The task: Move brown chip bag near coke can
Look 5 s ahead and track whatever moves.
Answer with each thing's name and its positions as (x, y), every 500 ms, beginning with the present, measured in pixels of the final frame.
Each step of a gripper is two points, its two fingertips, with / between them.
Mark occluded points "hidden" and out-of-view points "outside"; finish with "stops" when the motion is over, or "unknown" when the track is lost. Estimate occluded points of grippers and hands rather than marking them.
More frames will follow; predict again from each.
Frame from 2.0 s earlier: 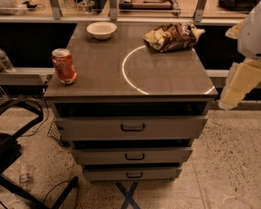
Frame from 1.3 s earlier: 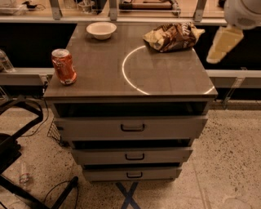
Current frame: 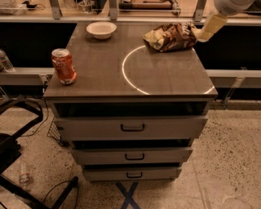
brown chip bag: (173, 37) (173, 37) (173, 37) (173, 37) (173, 37) (173, 37) (173, 37) (172, 37) (172, 35) (171, 33) (170, 32)
robot gripper with yellow fingers: (201, 40)/(214, 5) (190, 45)/(203, 13) (180, 51)/(192, 22) (176, 47)/(189, 22) (172, 42)/(186, 22) (169, 48)/(181, 25) (165, 50)/(176, 27) (162, 50)/(172, 28) (163, 47)/(170, 30) (166, 42)/(170, 31) (167, 39)/(169, 31)

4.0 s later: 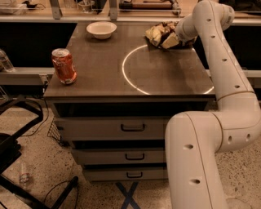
brown chip bag: (172, 35) (171, 33) (170, 32) (169, 32) (168, 31) (172, 27) (181, 21) (187, 18) (183, 20) (179, 3) (176, 8)
robot gripper with yellow fingers: (163, 47)/(170, 30) (166, 42)/(170, 31) (167, 39)/(169, 31) (167, 37)/(169, 30) (166, 36)/(169, 29) (171, 28)/(173, 21) (180, 20)/(181, 13) (185, 16)/(185, 8) (182, 17)/(182, 8) (181, 0)/(180, 0) (179, 4)/(176, 0)

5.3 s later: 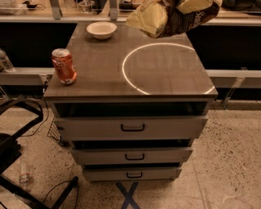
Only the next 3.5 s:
brown chip bag: (173, 15) (157, 25) (141, 35) (129, 44) (123, 52) (118, 58) (117, 60) (119, 68)
robot gripper with yellow fingers: (178, 8)/(174, 0) (164, 20)/(161, 13) (150, 33)/(148, 26) (139, 44)/(138, 37) (134, 51)/(133, 44) (129, 56)/(128, 48) (128, 57)/(126, 45) (128, 62)/(120, 44)

